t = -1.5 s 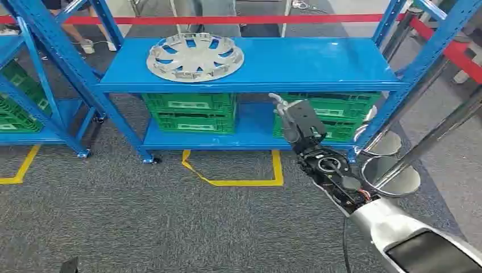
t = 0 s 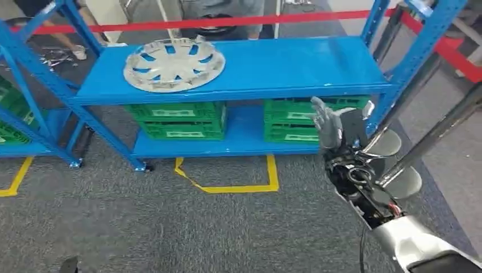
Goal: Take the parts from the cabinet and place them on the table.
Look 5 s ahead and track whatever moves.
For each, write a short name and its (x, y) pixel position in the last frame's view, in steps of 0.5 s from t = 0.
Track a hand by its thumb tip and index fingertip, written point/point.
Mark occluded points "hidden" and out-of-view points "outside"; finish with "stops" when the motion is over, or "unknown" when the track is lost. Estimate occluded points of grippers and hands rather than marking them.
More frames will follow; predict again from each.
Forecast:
grey plastic hubcap: (175, 65) (161, 84) (146, 103) (147, 109) (157, 107) (154, 107) (160, 107) (143, 110) stops
right robot hand: (316, 118)/(313, 97) (313, 117)/(309, 96) (310, 116)/(306, 94) (303, 115)/(299, 93) (294, 113)/(289, 93) (291, 115)/(285, 94) (293, 115)/(287, 95) (285, 117)/(278, 98) (282, 116)/(274, 97) (279, 117)/(272, 98) (285, 120)/(277, 101)

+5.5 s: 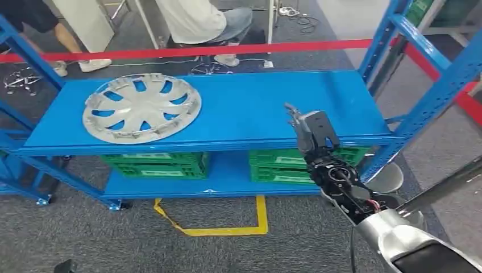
grey plastic hubcap: (142, 109) (139, 109) (136, 110) (134, 110) (136, 107) (137, 105) (147, 102) (192, 99) (237, 96) (264, 97) (270, 100)
right robot hand: (292, 123)/(285, 105) (297, 124)/(290, 107) (301, 126)/(294, 108) (304, 127)/(297, 109) (300, 126)/(293, 109) (295, 125)/(288, 108) (292, 124)/(284, 108) (294, 123)/(287, 106) (296, 123)/(290, 105) (309, 125)/(303, 107) (325, 129)/(321, 110)

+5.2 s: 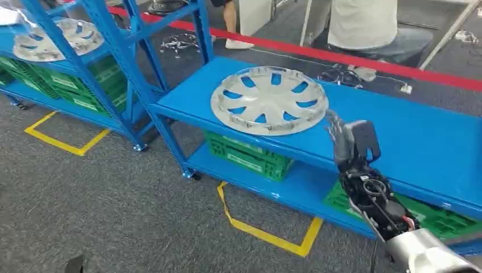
grey plastic hubcap: (270, 101) (273, 110) (286, 121) (292, 125) (308, 128) stops
right robot hand: (331, 130)/(328, 111) (311, 127)/(305, 109) (297, 131)/(309, 108) (286, 137)/(311, 108) (302, 144)/(326, 115) (318, 156)/(340, 124) (312, 158)/(328, 125) (295, 156)/(300, 125) (284, 162)/(283, 135) (288, 165)/(287, 142) (290, 165)/(290, 146)

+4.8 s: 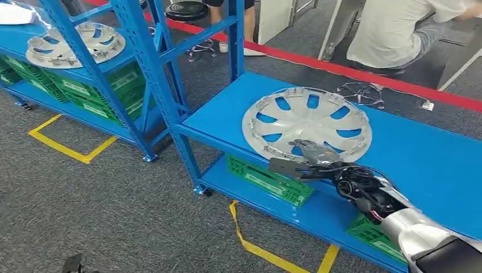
grey plastic hubcap: (307, 128) (307, 128) (307, 126) (308, 125) (309, 123) (293, 103) (259, 96) (176, 117) (90, 149) (91, 150) (85, 151)
right robot hand: (290, 165)/(290, 143) (291, 164)/(289, 150) (291, 161)/(290, 146) (291, 158)/(291, 143) (291, 155)/(292, 139) (284, 130)/(299, 120) (272, 139)/(283, 126) (216, 173)/(227, 159) (160, 214)/(172, 195) (157, 215)/(171, 193) (152, 215)/(166, 194)

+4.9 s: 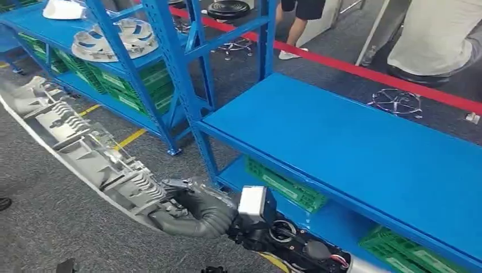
grey plastic hubcap: (84, 151) (86, 151) (99, 150) (118, 147) (133, 144) (131, 142) (129, 141) (127, 139) (123, 139) (124, 139) (138, 139)
right robot hand: (151, 216)/(166, 194) (154, 214)/(167, 194) (162, 211)/(175, 192) (174, 207)/(188, 188) (184, 204)/(198, 184) (182, 202)/(196, 182) (180, 201)/(194, 180) (177, 199)/(192, 179) (175, 200)/(191, 179) (177, 200)/(193, 179) (187, 198)/(204, 178)

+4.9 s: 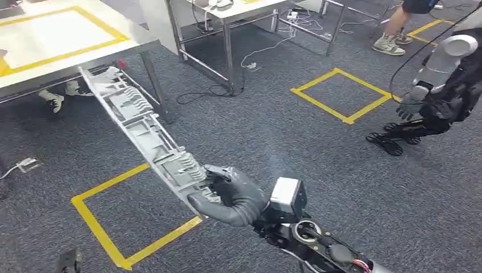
grey plastic hubcap: (142, 138) (126, 141) (140, 139) (139, 140) (139, 141) (133, 143) (143, 142) (139, 142) (153, 142) (147, 141) (148, 141)
right robot hand: (190, 198)/(206, 178) (177, 200)/(194, 179) (188, 198)/(205, 178) (187, 197)/(203, 178) (187, 196)/(202, 179) (180, 196)/(194, 180) (190, 195)/(203, 179) (183, 194)/(197, 178) (196, 192)/(209, 176) (190, 192)/(205, 176) (191, 191)/(205, 175)

